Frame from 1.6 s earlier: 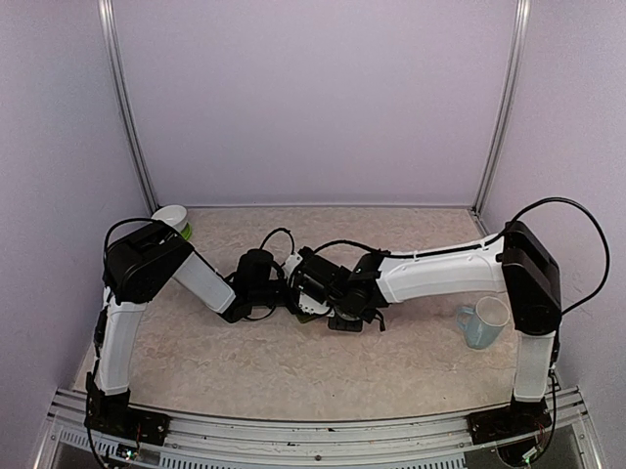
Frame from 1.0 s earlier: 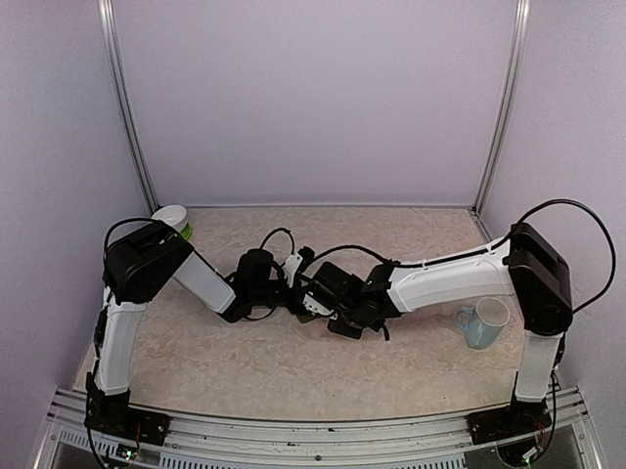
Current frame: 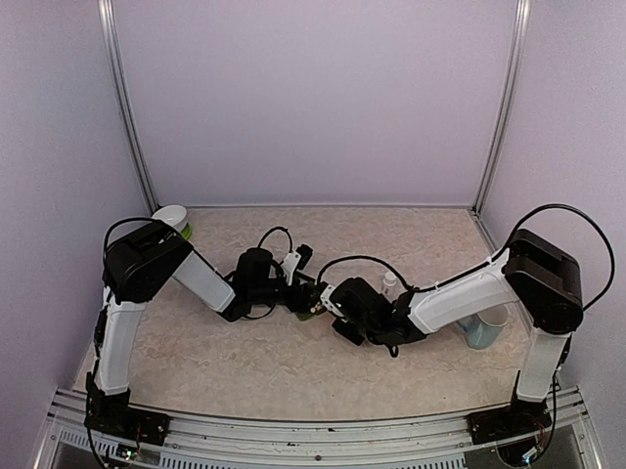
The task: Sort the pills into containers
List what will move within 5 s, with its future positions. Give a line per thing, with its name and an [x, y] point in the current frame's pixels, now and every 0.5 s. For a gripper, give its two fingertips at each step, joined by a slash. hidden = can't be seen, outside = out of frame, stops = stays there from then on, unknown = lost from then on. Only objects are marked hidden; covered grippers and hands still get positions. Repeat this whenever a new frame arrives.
red pill bottle: [332, 305] [338, 298] [344, 291] [350, 285] [356, 279] stops
robot's left gripper: [314, 287]/[327, 298] [316, 288]/[328, 299] [318, 291]/[331, 304] [310, 289]/[327, 302] [296, 287]/[318, 301] [297, 307]/[311, 321] [309, 311]/[318, 323] stops
robot's right gripper: [341, 320]/[354, 302] [339, 326]/[352, 308] [344, 312]/[359, 294] [348, 297]/[365, 279] [354, 287]/[372, 270] [357, 286]/[376, 269] [358, 286]/[377, 270] [358, 286]/[377, 270] [359, 286]/[377, 270] [358, 290]/[376, 273] [359, 291]/[377, 275]

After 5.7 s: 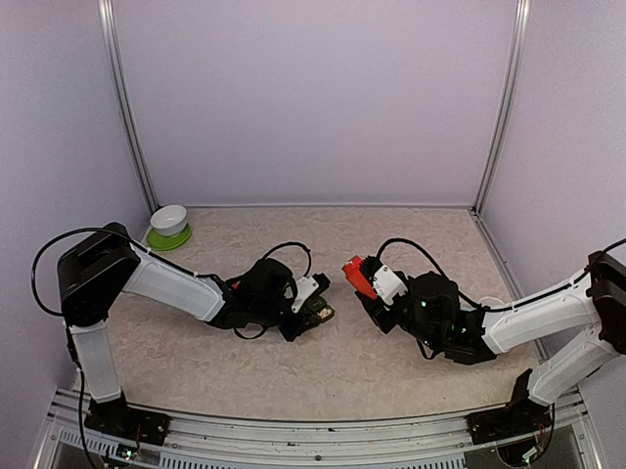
robot's left gripper: [313, 317]/[318, 323] [314, 319]/[317, 322] [313, 317]/[316, 320] [318, 302]/[321, 306] [316, 296]/[322, 303] [303, 309]/[309, 316] [301, 318]/[307, 325] [302, 318]/[308, 325] [303, 322]/[308, 327] [305, 323]/[307, 325] [306, 314]/[308, 317]

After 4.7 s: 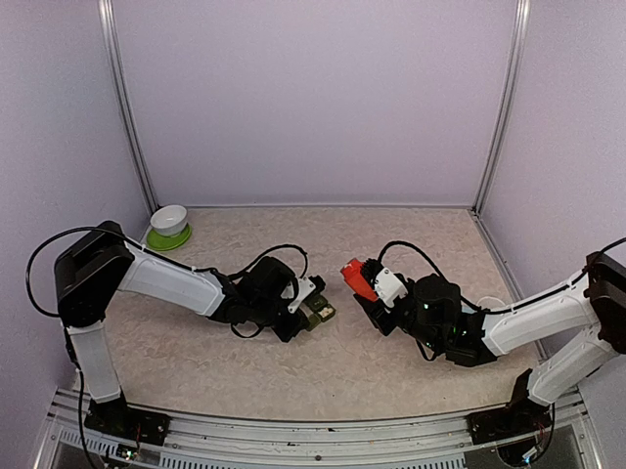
robot's left gripper: [305, 323]/[308, 325] [305, 309]/[310, 314] [304, 316]/[310, 322] [306, 318]/[311, 324] [306, 318]/[311, 323] [305, 317]/[311, 324] [306, 318]/[309, 322] [304, 318]/[308, 321] [305, 311]/[309, 315] [301, 314]/[307, 320] [302, 318]/[307, 323]

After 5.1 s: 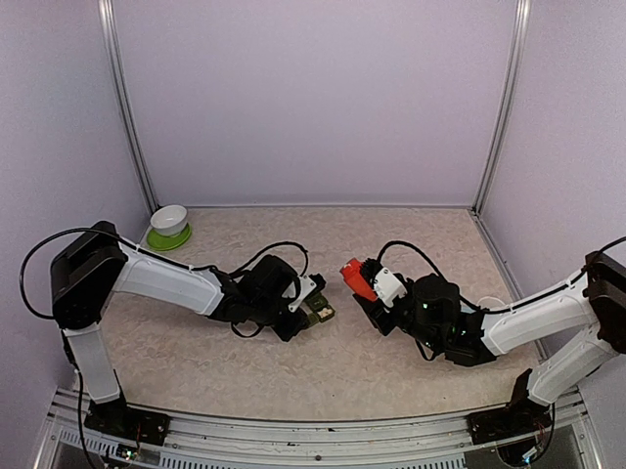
red pill bottle: [360, 281] [360, 281] [360, 281] [360, 281] [360, 281] [360, 281] [360, 281] [360, 283] [361, 289] [364, 288] [375, 278]
robot's left gripper: [303, 320]/[308, 325] [303, 322]/[306, 325] [303, 322]/[306, 324] [302, 317]/[308, 323] [302, 319]/[308, 324] [303, 323]/[307, 327] [304, 323]/[307, 326] [307, 306]/[310, 310] [308, 296]/[311, 299] [326, 265]/[329, 269] [323, 284]/[330, 292]

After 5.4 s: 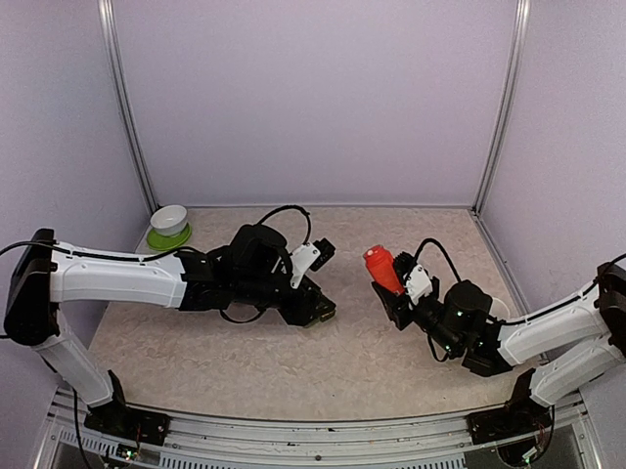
red pill bottle: [383, 271] [383, 274] [382, 276] [381, 278] [380, 279] [379, 281] [378, 281] [371, 277] [356, 267] [355, 265] [349, 266]
red bottle cap: hidden [240, 292] [240, 292] [240, 292] [240, 292] [240, 292] hidden [295, 264] [316, 255] [324, 250] [328, 244]
robot's left gripper: [319, 291]/[333, 307] [311, 276]/[338, 301] [244, 249]/[280, 253] [221, 284]/[256, 286] [226, 286]/[255, 287] [228, 290]/[252, 291] [233, 292]/[252, 293] [274, 274]/[292, 278] [312, 251]/[326, 256] [321, 246]/[331, 250] [327, 238]/[336, 240]
robot's right gripper: [375, 283]/[394, 268] [373, 286]/[392, 270] [372, 289]/[391, 273] [372, 290]/[390, 274] [371, 291]/[390, 275] [371, 293]/[389, 277] [370, 294]/[388, 278] [364, 295]/[382, 277] [348, 282]/[365, 261] [349, 279]/[366, 259] [343, 283]/[360, 262]

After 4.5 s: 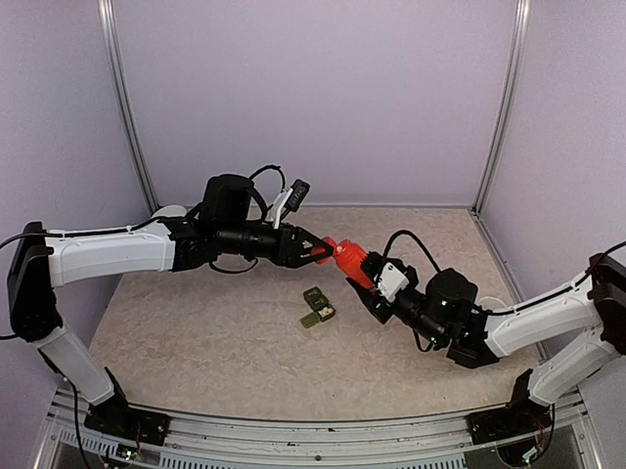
red pill bottle: [355, 265] [349, 266] [346, 266] [347, 265] [350, 264] [351, 264] [347, 268] [348, 271] [353, 260] [355, 251] [351, 255]
red bottle cap: [324, 250] [327, 244] [330, 243] [332, 248] [335, 248] [335, 248] [331, 250] [329, 253] [335, 241] [338, 232] [335, 237]
robot's left gripper: [321, 247]/[331, 251] [327, 239]/[336, 241] [326, 245]/[335, 247] [329, 249]/[338, 250] [331, 246]/[340, 245] [333, 247]/[341, 247] [331, 246]/[334, 254] [330, 252]/[331, 269] [314, 241]/[324, 258] [319, 240]/[332, 244] [324, 234]/[337, 236]
robot's right gripper: [349, 279]/[367, 259] [343, 283]/[361, 262] [343, 281]/[361, 260] [341, 281]/[359, 260] [343, 274]/[362, 255] [344, 277]/[363, 258] [339, 286]/[356, 264] [340, 299]/[350, 279] [344, 280]/[356, 261] [344, 267]/[360, 250] [340, 274]/[357, 257]

